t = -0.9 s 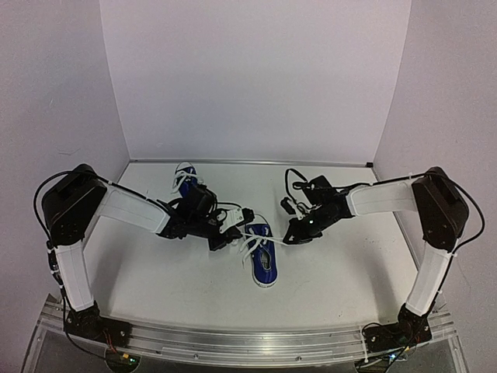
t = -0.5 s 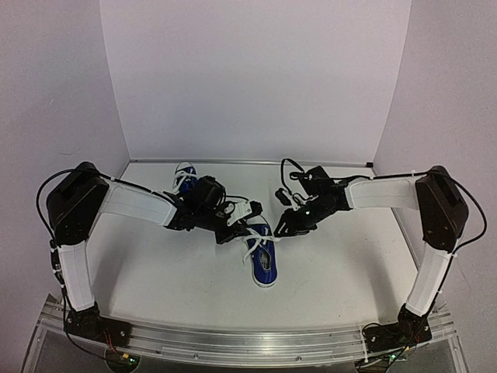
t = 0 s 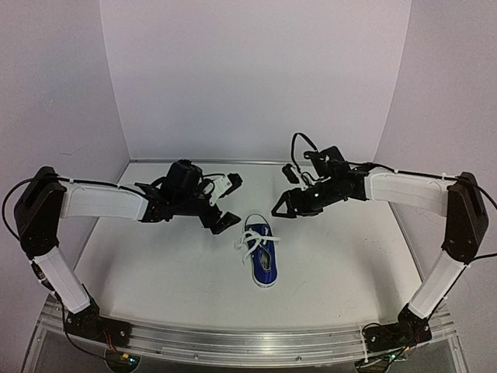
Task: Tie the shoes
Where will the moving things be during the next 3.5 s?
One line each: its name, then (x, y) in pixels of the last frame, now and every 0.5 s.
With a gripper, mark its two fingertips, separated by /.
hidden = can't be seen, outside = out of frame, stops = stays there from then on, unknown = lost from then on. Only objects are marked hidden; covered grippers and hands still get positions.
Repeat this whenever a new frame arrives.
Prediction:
blue sneaker with white laces: (261, 251) (261, 251) (253, 231) (240, 201) (228, 178) (219, 184) stops
left gripper: (241, 221)/(238, 218) (231, 218)/(228, 215) (218, 203)/(215, 201) (204, 192)/(200, 189) (194, 186)/(190, 183) (195, 185)/(191, 181) (207, 169)/(204, 164) (209, 197)/(207, 192)
right gripper: (272, 212)/(273, 215) (262, 252)/(270, 256) (262, 240)/(268, 241) (251, 209)/(255, 211) (236, 187)/(239, 188) (228, 176)/(231, 183) (242, 174)/(243, 177) (283, 207)/(284, 210)

